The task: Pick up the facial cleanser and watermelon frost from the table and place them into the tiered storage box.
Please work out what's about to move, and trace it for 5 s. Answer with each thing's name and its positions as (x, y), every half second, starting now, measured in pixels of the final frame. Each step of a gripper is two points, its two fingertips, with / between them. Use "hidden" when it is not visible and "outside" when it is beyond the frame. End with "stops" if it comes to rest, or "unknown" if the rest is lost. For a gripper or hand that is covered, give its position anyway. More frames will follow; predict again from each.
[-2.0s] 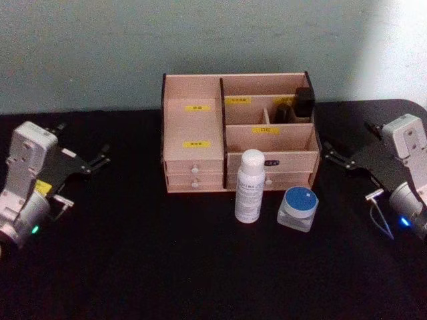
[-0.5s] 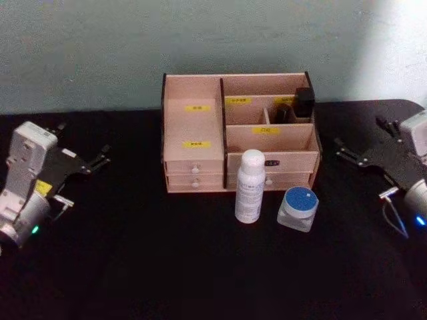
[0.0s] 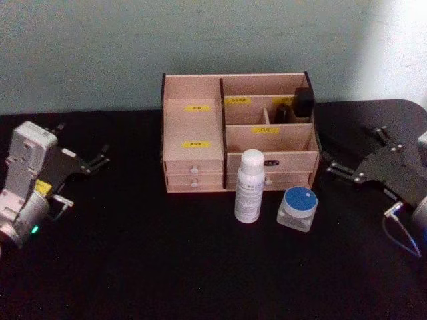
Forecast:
white cosmetic bottle: (250, 187) (250, 187) (250, 187) (250, 187) (250, 187) (250, 187) (250, 187) (250, 186) (250, 186) (251, 185) (252, 172)
robot's right gripper: (327, 153)/(364, 125) (285, 176)/(316, 145) (269, 191)/(295, 160) (255, 202)/(279, 170) (246, 202)/(269, 170) (241, 196)/(264, 166) (238, 194)/(260, 164) (237, 194)/(260, 164) (240, 189)/(257, 168) (241, 187)/(255, 170) (240, 182)/(253, 164)

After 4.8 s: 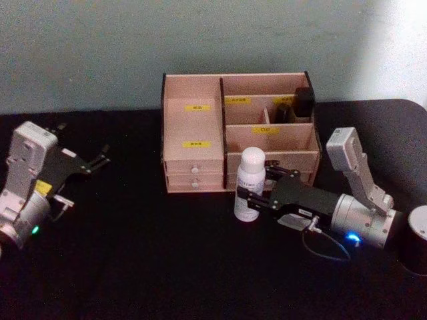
white cosmetic bottle: (250, 185) (254, 153) (258, 119) (263, 85) (260, 80) (256, 84) (253, 93) (252, 100) (250, 102) (247, 105) (252, 105)
robot's right gripper: (240, 187)/(253, 169) (244, 154)/(258, 137) (253, 99)/(270, 84) (254, 80)/(272, 67) (250, 76)/(268, 64) (245, 84)/(263, 72) (242, 93)/(259, 81) (243, 100)/(260, 88) (243, 99)/(260, 87) (241, 101)/(263, 85) (238, 104)/(266, 83)

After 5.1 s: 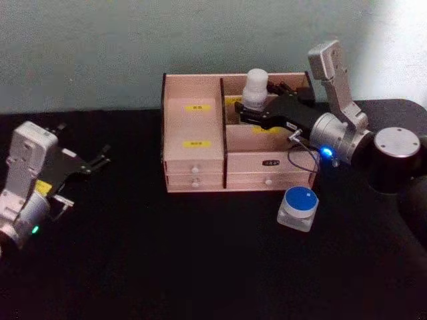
robot's right gripper: (238, 104)/(266, 83) (244, 94)/(274, 70) (278, 116)/(308, 89) (296, 165)/(323, 135) (292, 199)/(316, 172) (291, 208)/(315, 182) (290, 211)/(314, 186) (290, 213)/(314, 188) (290, 212)/(314, 187) (290, 212)/(314, 187) (293, 208)/(310, 190)

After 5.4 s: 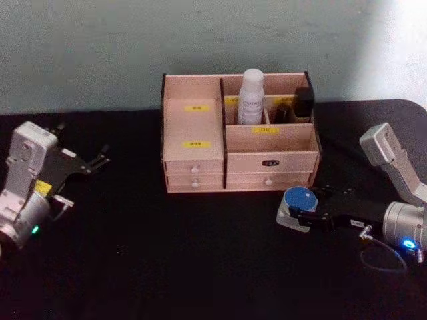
clear jar with blue lid: (297, 209) (296, 209) (285, 205) (257, 185) (229, 165) (209, 148) (200, 133) (197, 124) stops
robot's right gripper: (293, 208)/(310, 190) (293, 208)/(309, 190) (283, 204)/(298, 184) (255, 183)/(269, 162) (226, 166)/(239, 144) (205, 146)/(218, 125) (196, 131)/(210, 112) (192, 120)/(207, 103) stops

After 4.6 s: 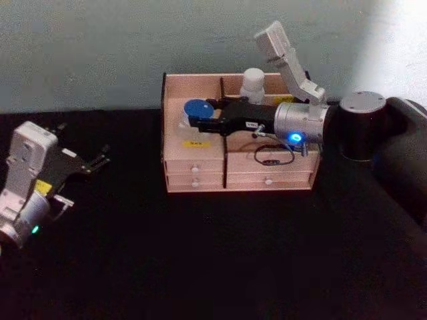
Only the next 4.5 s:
robot's right gripper: (192, 117)/(207, 102) (190, 119)/(209, 101) (189, 121)/(211, 100) (197, 110)/(219, 86) (244, 139)/(264, 112) (327, 115)/(360, 94) (368, 122)/(411, 109) (353, 148)/(393, 135) stops

